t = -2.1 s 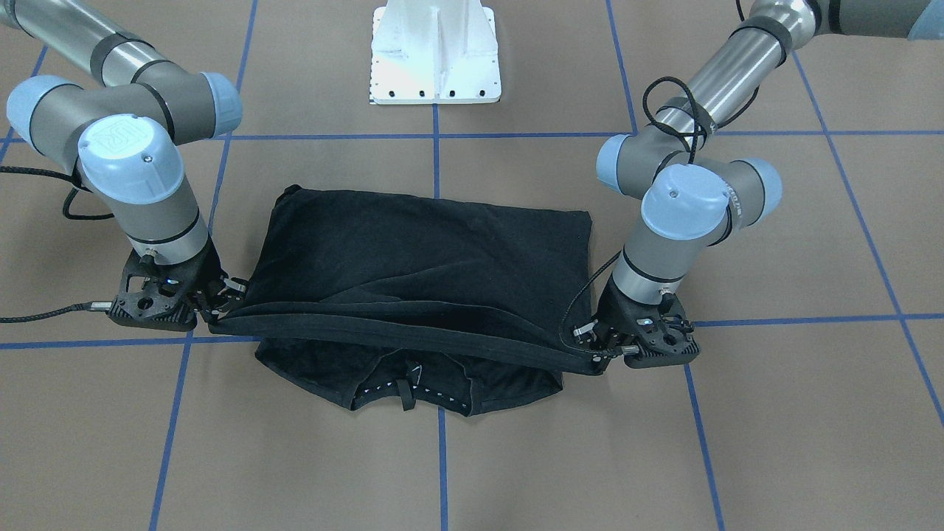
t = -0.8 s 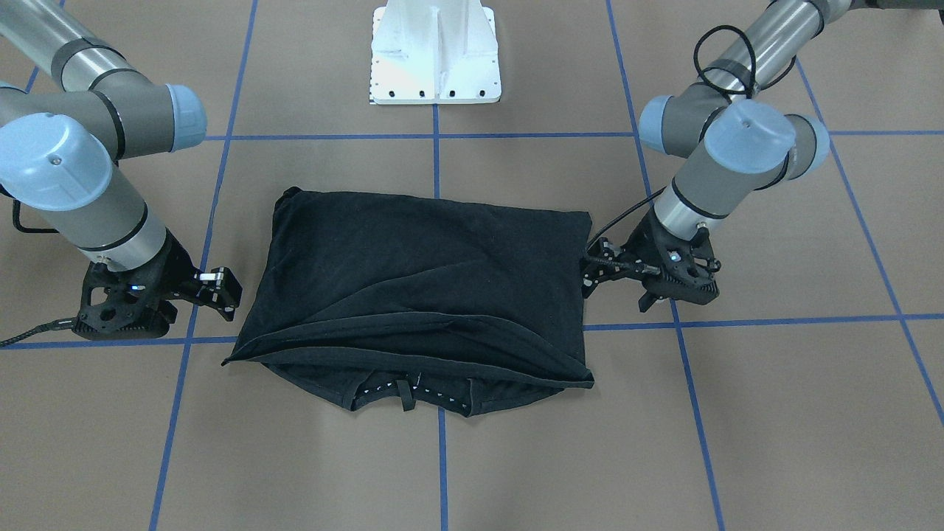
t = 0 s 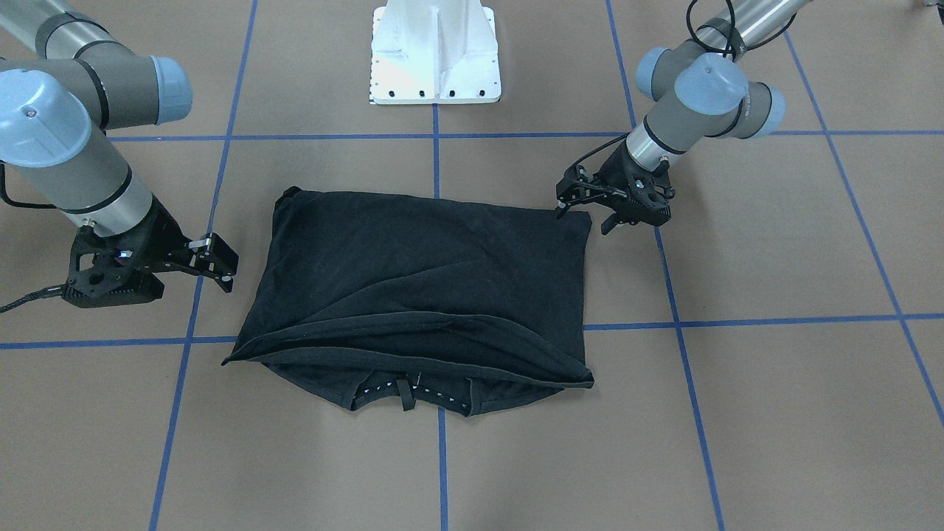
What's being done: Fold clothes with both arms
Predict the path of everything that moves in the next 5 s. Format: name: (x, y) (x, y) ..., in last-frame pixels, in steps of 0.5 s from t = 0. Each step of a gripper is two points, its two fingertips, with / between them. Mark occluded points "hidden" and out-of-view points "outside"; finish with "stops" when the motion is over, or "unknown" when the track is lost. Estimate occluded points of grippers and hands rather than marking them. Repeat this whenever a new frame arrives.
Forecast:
black T-shirt: (423, 295) (423, 295) (423, 295) (423, 295) (448, 303) (475, 311) (505, 332) (531, 360) (541, 363) (551, 367) (556, 369)
robot's left gripper: (601, 233)/(558, 218) (598, 236)/(558, 223) (588, 238)/(563, 230) (578, 235)/(569, 232) (577, 232)/(576, 232) (632, 269)/(631, 269) (685, 367)/(684, 367) (715, 438)/(713, 438) (747, 447)/(710, 432) (771, 420)/(713, 394) (774, 412)/(716, 386)
robot's right gripper: (229, 287)/(165, 293) (228, 288)/(165, 293) (228, 288)/(164, 294) (227, 288)/(163, 294) (231, 285)/(168, 291) (238, 280)/(175, 287) (243, 277)/(180, 284) (248, 275)/(186, 283) (291, 273)/(231, 280) (388, 315)/(332, 318) (423, 336)/(370, 337)

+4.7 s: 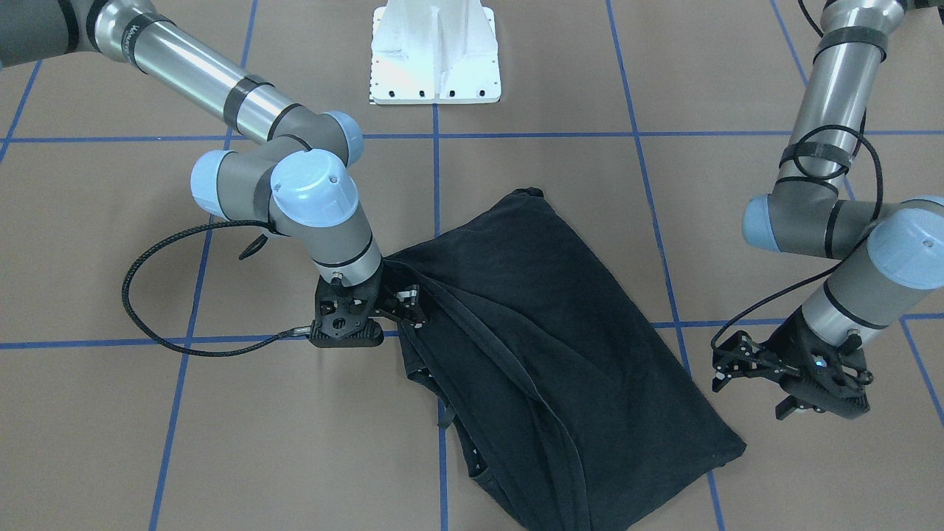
black T-shirt: (556, 369) (556, 369) (556, 369) (556, 369) (556, 369) (556, 369) (558, 368) (550, 359) (521, 332) (504, 315) (497, 307)
robot's right gripper: (413, 332)/(358, 334) (425, 337)/(376, 339) (422, 335)/(383, 337) (421, 334)/(386, 336) (421, 333)/(388, 335) (419, 333)/(395, 335) (414, 333)/(413, 333) (421, 309)/(420, 309) (405, 249)/(404, 249) (399, 204)/(397, 205) (409, 196)/(382, 200)

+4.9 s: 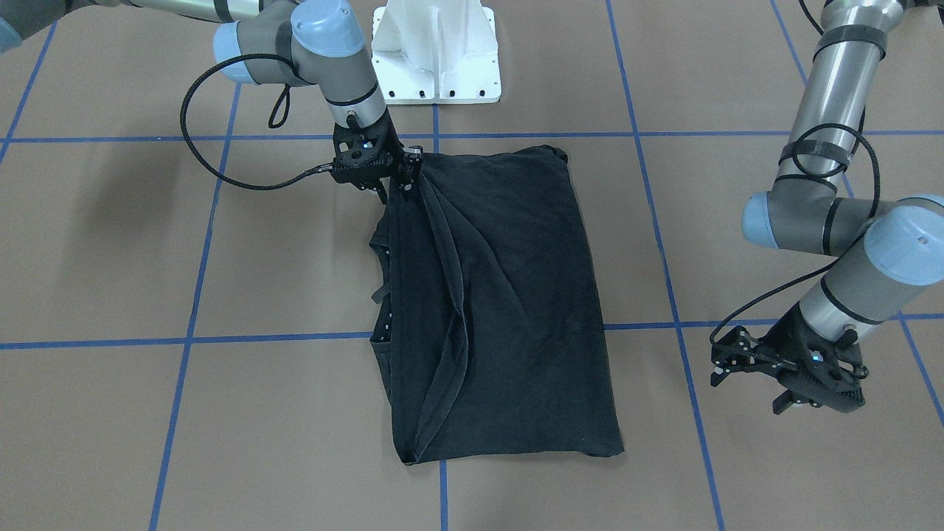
robot's left gripper: (771, 408)/(714, 382) (770, 408)/(713, 382) (770, 407)/(712, 382) (770, 407)/(713, 382) (770, 407)/(713, 382) (770, 407)/(713, 382) (770, 407)/(713, 381) (765, 402)/(709, 376) (764, 402)/(708, 375) (764, 402)/(708, 375) (758, 390)/(703, 367)
robot's right gripper: (404, 199)/(388, 201) (426, 179)/(381, 187) (418, 168)/(386, 179) (417, 162)/(400, 170) (419, 159)/(407, 165) (414, 163)/(408, 166) (412, 165)/(411, 166) (404, 163)/(404, 163) (376, 156)/(376, 156) (381, 146)/(364, 151) (396, 140)/(348, 151)

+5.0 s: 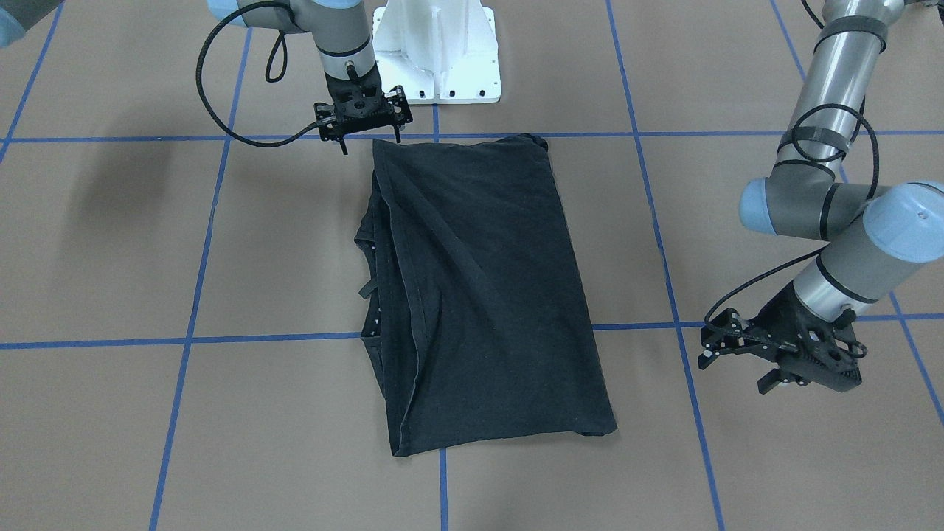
robot's left gripper: (756, 387)/(701, 364) (685, 284)/(640, 266) (603, 199)/(565, 189) (563, 158)/(529, 151) (552, 155)/(524, 150) (541, 155)/(523, 152) (534, 154)/(527, 153) stops
robot's right gripper: (395, 141)/(347, 152) (389, 154)/(338, 157) (381, 158)/(331, 159) (363, 166)/(315, 169) (362, 167)/(313, 170) (363, 166)/(314, 169) (363, 167)/(315, 170) (379, 184)/(331, 184) (397, 189)/(350, 188) (397, 191)/(354, 190) (388, 193)/(366, 193)

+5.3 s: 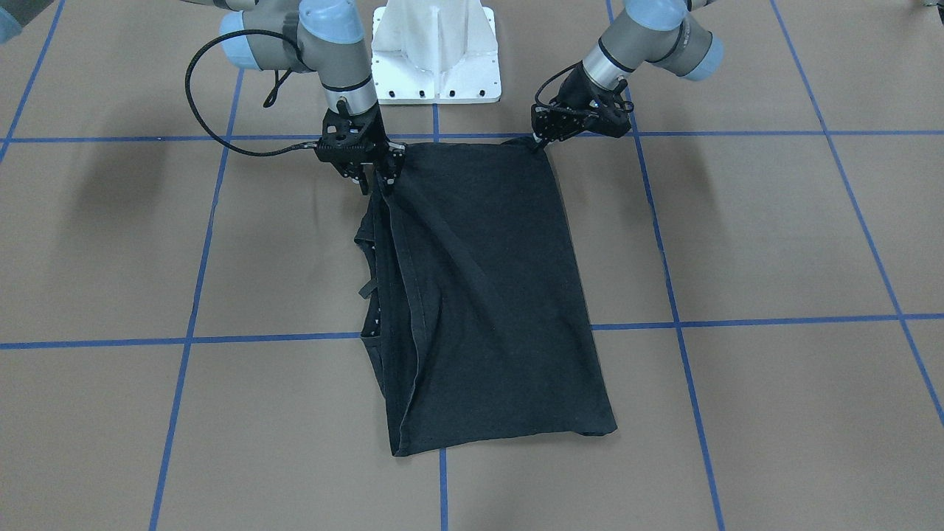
black T-shirt: (484, 296) (484, 296) (484, 296) (484, 296) (484, 296) (484, 296) (470, 268) (451, 229) (446, 225) (441, 222) (439, 231)
robot's left gripper: (531, 153)/(530, 152) (531, 152)/(530, 152) (532, 152)/(530, 152) (531, 152)/(530, 152) (531, 152)/(530, 152) (531, 151)/(530, 151) (528, 145)/(526, 145) (525, 92)/(524, 91) (525, 69)/(524, 69) (524, 96)/(522, 95) (520, 141)/(519, 141)
robot's right gripper: (388, 193)/(367, 193) (388, 193)/(366, 193) (387, 193)/(368, 193) (387, 192)/(368, 192) (381, 192)/(375, 192) (380, 188)/(379, 188) (381, 167)/(381, 167) (370, 105)/(370, 105) (351, 86)/(351, 86) (338, 103)/(338, 103) (342, 145)/(342, 145)

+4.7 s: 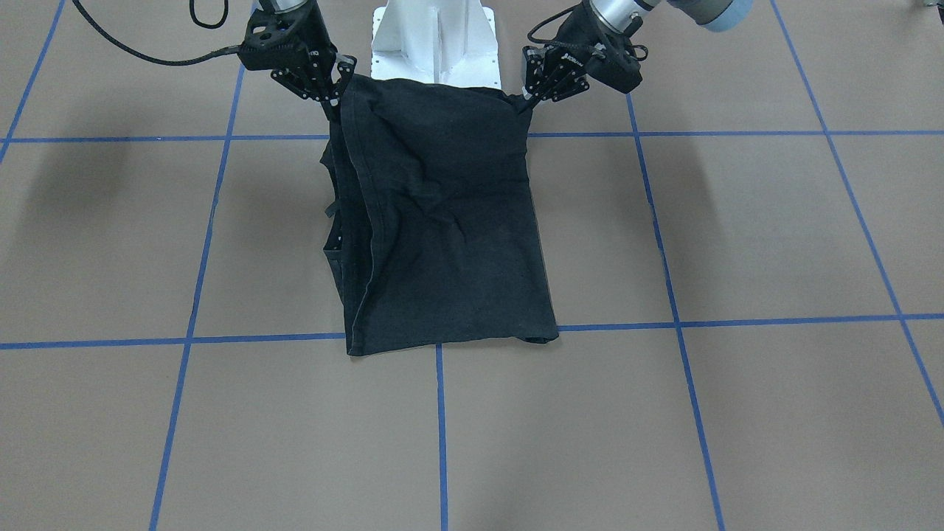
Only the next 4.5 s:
black T-shirt: (438, 220) (440, 242) (442, 263) (445, 273) (445, 285) (444, 298) stops
robot's left gripper: (519, 116)/(518, 115) (527, 169)/(525, 168) (542, 218)/(541, 217) (540, 265)/(538, 265) (551, 308)/(549, 308) (566, 331)/(543, 330) (606, 322)/(553, 313) (625, 317)/(573, 302) stops
robot's right gripper: (335, 120)/(335, 120) (349, 173)/(349, 173) (344, 221)/(344, 221) (356, 256)/(356, 256) (344, 282)/(343, 282) (345, 307)/(330, 305) (386, 278)/(331, 275) (448, 231)/(395, 228) (468, 244)/(449, 242) (459, 256)/(459, 256)

